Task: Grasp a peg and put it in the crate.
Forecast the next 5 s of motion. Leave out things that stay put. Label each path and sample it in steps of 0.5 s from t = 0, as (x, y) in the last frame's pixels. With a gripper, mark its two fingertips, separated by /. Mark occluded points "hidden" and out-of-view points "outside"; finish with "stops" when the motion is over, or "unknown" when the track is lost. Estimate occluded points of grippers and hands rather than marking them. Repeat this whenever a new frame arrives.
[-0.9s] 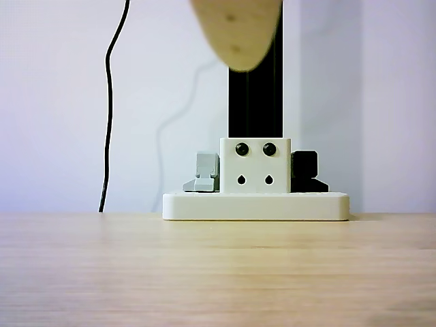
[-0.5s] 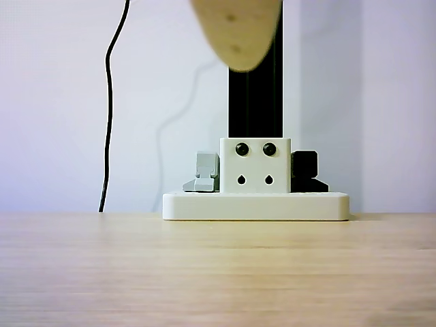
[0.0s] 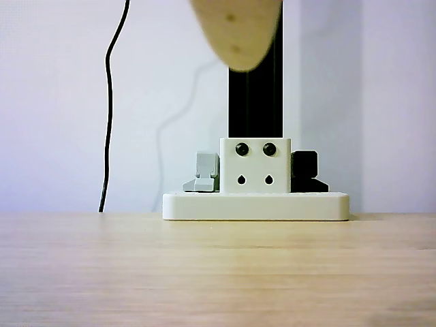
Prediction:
blue clothes peg: hidden hidden hidden hidden hidden (316, 269) (258, 267) (239, 267) (244, 172) (249, 78) hidden
white robot gripper: (241, 66)/(241, 69) (245, 194)/(249, 202) (252, 137)/(272, 144) (249, 106)/(277, 113) (225, 133)/(278, 140) (202, 160)/(279, 168) (170, 208)/(278, 218) (169, 261)/(275, 270) (201, 176)/(273, 183) (231, 82)/(272, 85) outside

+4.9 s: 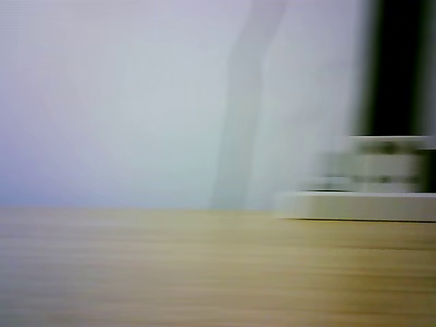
blue clothes peg: hidden hidden (252, 45) (249, 115) (248, 119) (232, 171) (316, 216) hidden hidden hidden hidden
white robot gripper: outside outside (233, 48)/(273, 57) (232, 117)/(268, 128) (232, 118)/(268, 129) (240, 120)/(267, 129) (250, 83)/(268, 93) outside outside (238, 10)/(238, 13) (238, 40)/(238, 44)

